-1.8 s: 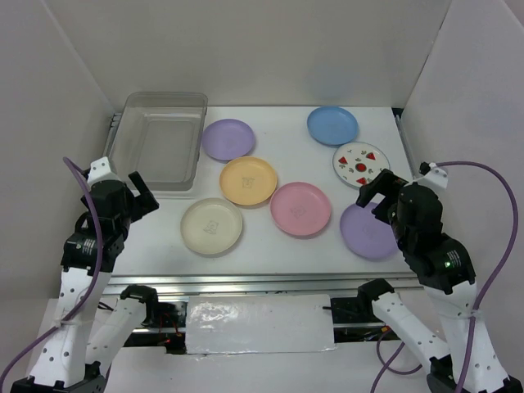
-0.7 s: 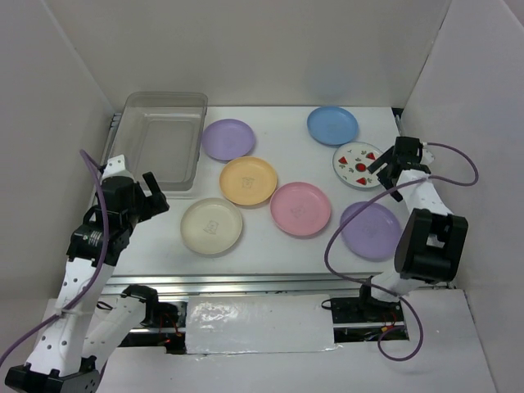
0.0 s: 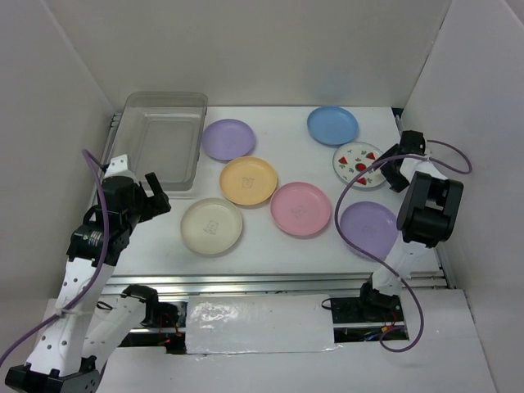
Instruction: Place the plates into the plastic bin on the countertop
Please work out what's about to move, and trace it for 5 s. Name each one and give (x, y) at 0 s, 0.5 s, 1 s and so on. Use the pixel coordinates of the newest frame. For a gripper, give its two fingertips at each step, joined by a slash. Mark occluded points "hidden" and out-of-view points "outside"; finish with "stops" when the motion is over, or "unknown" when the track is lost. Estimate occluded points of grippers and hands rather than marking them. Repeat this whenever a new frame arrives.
white watermelon-pattern plate: (361, 165) (361, 165) (360, 166) (356, 164) (346, 155) (307, 159) (274, 176) (263, 184) (259, 184) (190, 148) (163, 136)
robot's left gripper: (137, 205)/(167, 196) (137, 205)/(167, 195) (137, 205)/(167, 195) (137, 204)/(167, 195) (140, 203)/(170, 194) (167, 197)/(193, 192) (211, 192)/(227, 183) (230, 190)/(239, 184) (234, 183)/(234, 182) (157, 155)/(158, 154) (143, 140)/(144, 139)
robot's right gripper: (377, 170)/(392, 187) (378, 177)/(387, 187) (381, 184)/(382, 185) (381, 181)/(381, 181) (372, 166)/(372, 166) (335, 162)/(335, 162) (307, 175)/(307, 175) (298, 181)/(298, 181) (292, 182)/(297, 185) (298, 172)/(315, 183) (278, 191)/(294, 199)

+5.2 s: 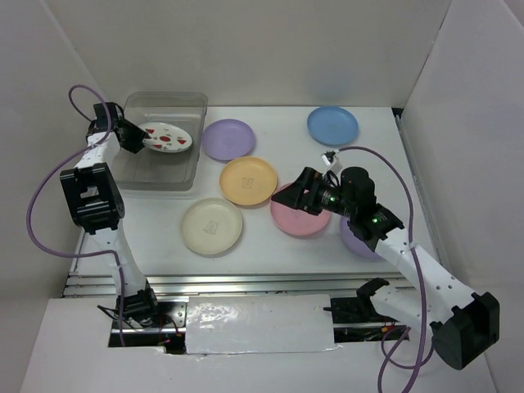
cream plate: (211, 226) (211, 226) (211, 226) (210, 222) (209, 218) (206, 211) (176, 136) (166, 130) (166, 143) stops
robot's left gripper: (144, 145)/(150, 135) (136, 140)/(150, 118) (121, 164)/(141, 141) (117, 200)/(143, 182) (151, 209)/(176, 200) (175, 210)/(175, 210) (148, 153)/(148, 153) (145, 145)/(145, 145) (132, 159)/(149, 139) (189, 178)/(213, 163) (212, 190)/(236, 178)
robot's right gripper: (272, 196)/(287, 201) (238, 208)/(261, 211) (230, 228)/(255, 231) (240, 233)/(240, 233) (243, 218)/(243, 218) (239, 211)/(247, 212) (280, 200)/(302, 209) (278, 212)/(298, 216) (273, 217)/(294, 218) (293, 202)/(316, 207) (302, 205)/(324, 209)

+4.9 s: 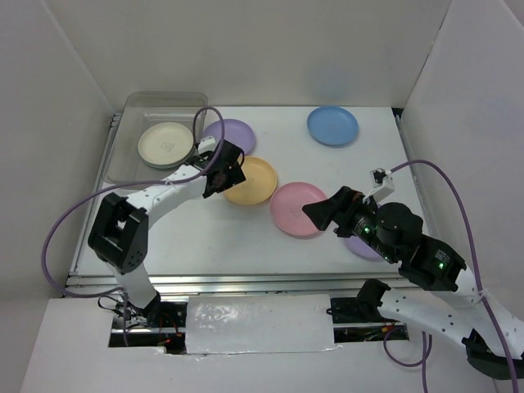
orange plate: (248, 181) (247, 181) (242, 183) (190, 123) (168, 134) (165, 142) stops
pink plate: (300, 209) (300, 209) (300, 209) (300, 209) (300, 209) (300, 209) (300, 209) (300, 210) (279, 188) (171, 115) (167, 134)
robot's left gripper: (212, 190)/(236, 179) (217, 195)/(225, 192) (215, 188)/(217, 187) (158, 121)/(160, 119) (139, 147)/(141, 146) (133, 150)/(151, 131) (240, 175)/(267, 170) (265, 208)/(282, 208) (254, 194)/(254, 194) (145, 132)/(145, 132) (133, 151)/(143, 139)
robot's right gripper: (302, 204)/(324, 209) (302, 206)/(324, 210) (303, 207)/(325, 210) (301, 209)/(323, 212) (298, 214)/(320, 215) (291, 215)/(313, 215) (323, 193)/(346, 200) (329, 202)/(353, 208) (326, 204)/(350, 210) (316, 205)/(340, 209) (303, 208)/(328, 210)

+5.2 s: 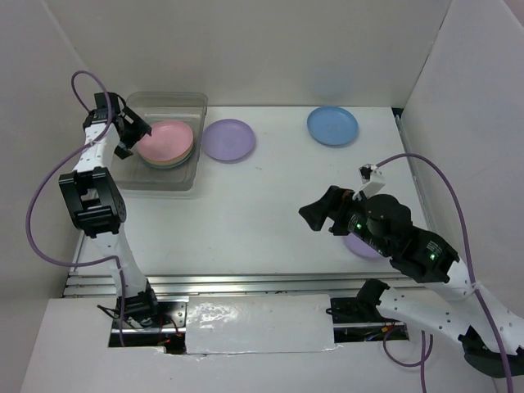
purple plate: (371, 230) (371, 230) (370, 230) (362, 228) (316, 212) (198, 134) (165, 131) (165, 139) stops
robot's left gripper: (132, 153)/(150, 134) (253, 152)/(280, 149) (321, 219)/(346, 224) (332, 219)/(338, 220) (288, 197)/(288, 197) (155, 123)/(155, 123) (138, 146)/(144, 140) (151, 117)/(176, 101) (217, 153)/(242, 141) (231, 159)/(246, 139) (225, 162)/(236, 141)
robot's right gripper: (299, 207)/(324, 209) (337, 194)/(359, 206) (374, 197)/(393, 213) (368, 202)/(389, 215) (365, 203)/(385, 215) (342, 200)/(365, 210) (326, 194)/(350, 203) (305, 186)/(331, 195) (296, 179)/(320, 192) (309, 184)/(328, 194) (306, 195)/(325, 201)

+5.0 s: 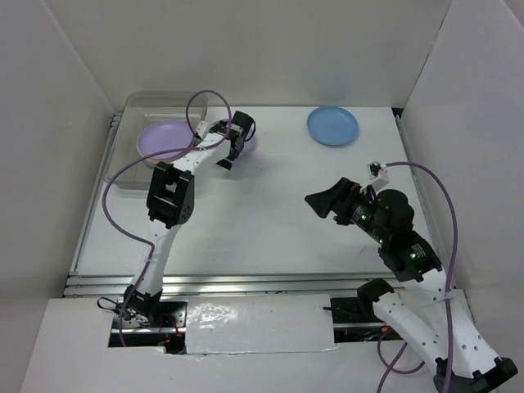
purple plate: (229, 139) (234, 138) (258, 131) (163, 106) (174, 133) (167, 135) stops
blue plate: (332, 126) (332, 126) (332, 126) (332, 126) (332, 126) (332, 126) (332, 126) (332, 126) (332, 126) (317, 131) (258, 151)
robot's left gripper: (225, 162)/(236, 141) (227, 159)/(228, 158) (251, 137)/(251, 137) (141, 129)/(141, 129) (150, 150)/(150, 150) (133, 152)/(146, 133) (151, 150)/(175, 132) (172, 199)/(199, 193) (162, 199)/(190, 192) (158, 199)/(186, 191) (199, 168)/(225, 162)
robot's right gripper: (306, 195)/(325, 201) (306, 199)/(326, 203) (310, 199)/(330, 203) (313, 194)/(334, 198) (310, 193)/(332, 198) (309, 193)/(330, 198) (310, 156)/(332, 171) (348, 122)/(361, 142) (353, 128)/(360, 140) (346, 144)/(346, 144) (288, 157)/(288, 157)

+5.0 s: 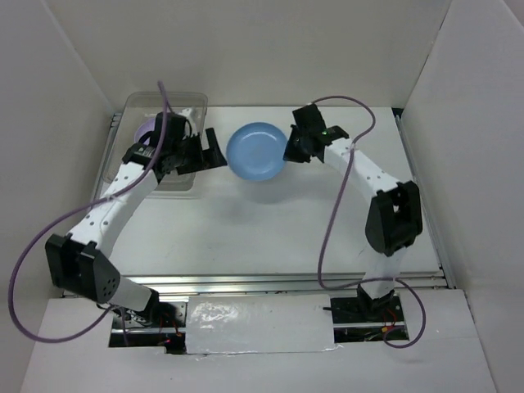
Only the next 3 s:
blue plate: (257, 151) (245, 170) (220, 162) (148, 134) (155, 130) (163, 136) (163, 136)
robot's left gripper: (200, 168)/(225, 162) (210, 166)/(223, 163) (189, 157)/(189, 157) (126, 144)/(126, 144) (128, 149)/(141, 132) (126, 142)/(152, 125) (117, 219)/(149, 207)
robot's right gripper: (288, 157)/(288, 157) (277, 175)/(277, 175) (271, 172)/(295, 180) (270, 194)/(294, 200) (265, 198)/(289, 202) (281, 191)/(308, 194) (352, 192)/(380, 194)

